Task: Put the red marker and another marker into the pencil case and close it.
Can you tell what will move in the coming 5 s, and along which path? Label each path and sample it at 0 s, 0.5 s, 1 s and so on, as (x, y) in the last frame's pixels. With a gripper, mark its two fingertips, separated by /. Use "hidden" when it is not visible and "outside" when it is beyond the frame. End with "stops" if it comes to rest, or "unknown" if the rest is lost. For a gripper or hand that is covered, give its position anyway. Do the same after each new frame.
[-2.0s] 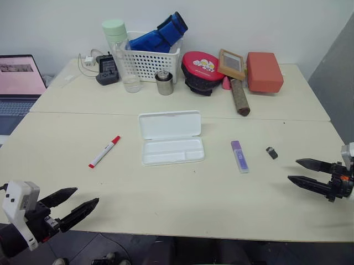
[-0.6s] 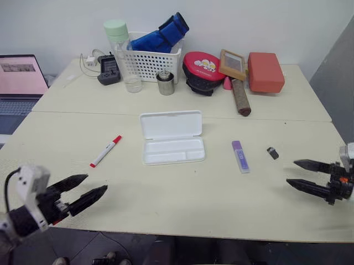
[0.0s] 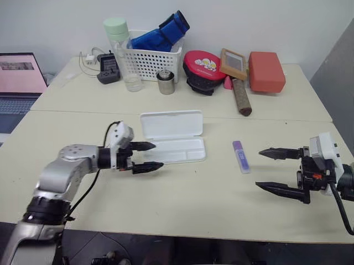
white pencil case: (172, 137) (171, 136) (171, 136) (166, 139) (171, 144) (183, 167) (185, 171) stops
left gripper: (156, 146)/(164, 164) (171, 153)/(176, 172) (174, 157)/(177, 167) (174, 160)/(175, 163) (177, 165)/(179, 168) (186, 192)/(187, 197) (189, 197)/(190, 202) (190, 195)/(191, 209) (195, 187)/(196, 215) (121, 136)/(137, 148) (108, 141)/(125, 148)
right gripper: (258, 153)/(256, 183) (259, 154)/(254, 183) (261, 152)/(254, 182) (262, 152)/(256, 181) (262, 151)/(256, 181) (261, 161)/(256, 192) (261, 162)/(256, 194) (262, 160)/(257, 192) (262, 158)/(257, 190) (246, 135)/(243, 171) (239, 129)/(237, 166)

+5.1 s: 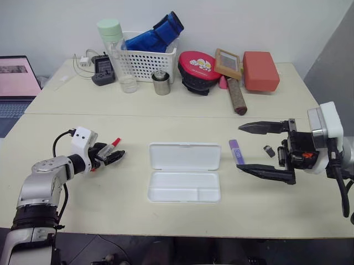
red and white marker: (105, 155) (110, 160) (105, 159) (117, 157) (165, 153) (174, 166) (181, 177) (181, 181) stops
left gripper: (108, 145)/(125, 151) (108, 148)/(121, 153) (111, 154)/(115, 157) (123, 151)/(128, 155) (170, 148)/(172, 155) (179, 160)/(180, 168) (188, 168)/(189, 180) (198, 162)/(199, 189) (210, 128)/(218, 154) (207, 124)/(215, 151) (205, 125)/(213, 153)
right gripper: (238, 128)/(236, 166) (238, 131)/(236, 169) (239, 130)/(237, 167) (241, 130)/(239, 166) (247, 129)/(244, 165) (250, 131)/(245, 167) (252, 133)/(246, 169) (253, 134)/(246, 169) (251, 139)/(232, 151) (241, 150)/(223, 163) (237, 153)/(230, 158)

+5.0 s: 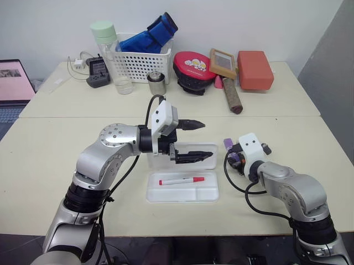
purple highlighter: (233, 154) (255, 150) (231, 171) (186, 183) (171, 191) (168, 193) (169, 193) (170, 195) stops
left gripper: (205, 125)/(213, 153) (189, 129)/(194, 157) (164, 145)/(164, 179) (155, 161)/(153, 198) (151, 162)/(150, 198) (148, 163)/(148, 198) (149, 162)/(149, 198) (157, 155)/(159, 190) (191, 131)/(198, 162) (200, 129)/(207, 160) (199, 128)/(206, 159)
right gripper: (237, 153)/(230, 158) (258, 145)/(253, 153) (236, 167)/(233, 179) (190, 178)/(189, 190) (176, 184)/(175, 197) (173, 186)/(172, 199) (175, 181)/(174, 199) (191, 170)/(188, 197) (249, 151)/(239, 170) (268, 141)/(253, 150) (264, 144)/(257, 148)

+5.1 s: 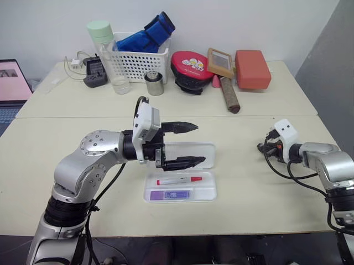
white pencil case: (180, 172) (179, 172) (179, 172) (179, 172) (179, 172) (179, 172) (179, 172) (179, 174) (179, 178) (179, 183) (179, 185)
small black and grey eraser: (263, 149) (239, 165) (207, 185) (206, 193) stops
left gripper: (199, 128)/(206, 158) (190, 134)/(195, 164) (180, 142)/(183, 173) (180, 140)/(183, 172) (178, 114)/(184, 140) (178, 116)/(182, 132) (178, 125)/(180, 132) (180, 138)/(180, 140) (182, 150)/(182, 153) (184, 163)/(184, 165) (187, 176)/(186, 179)
right gripper: (263, 144)/(258, 148) (237, 161)/(234, 166) (203, 182)/(201, 188) (202, 181)/(202, 200) (218, 159)/(216, 187) (227, 146)/(223, 175) (234, 137)/(227, 165) (238, 133)/(230, 160) stops

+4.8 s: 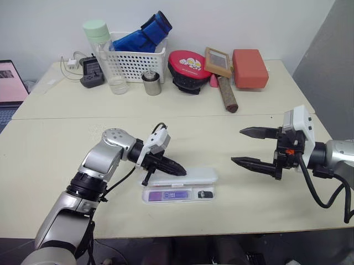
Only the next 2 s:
left gripper: (186, 172)/(185, 174) (188, 184)/(187, 186) (189, 189)/(189, 192) (167, 147)/(170, 158) (122, 128)/(136, 146)
right gripper: (240, 131)/(231, 158) (238, 137)/(231, 166) (237, 139)/(231, 168) (241, 139)/(235, 166) (247, 132)/(239, 156)

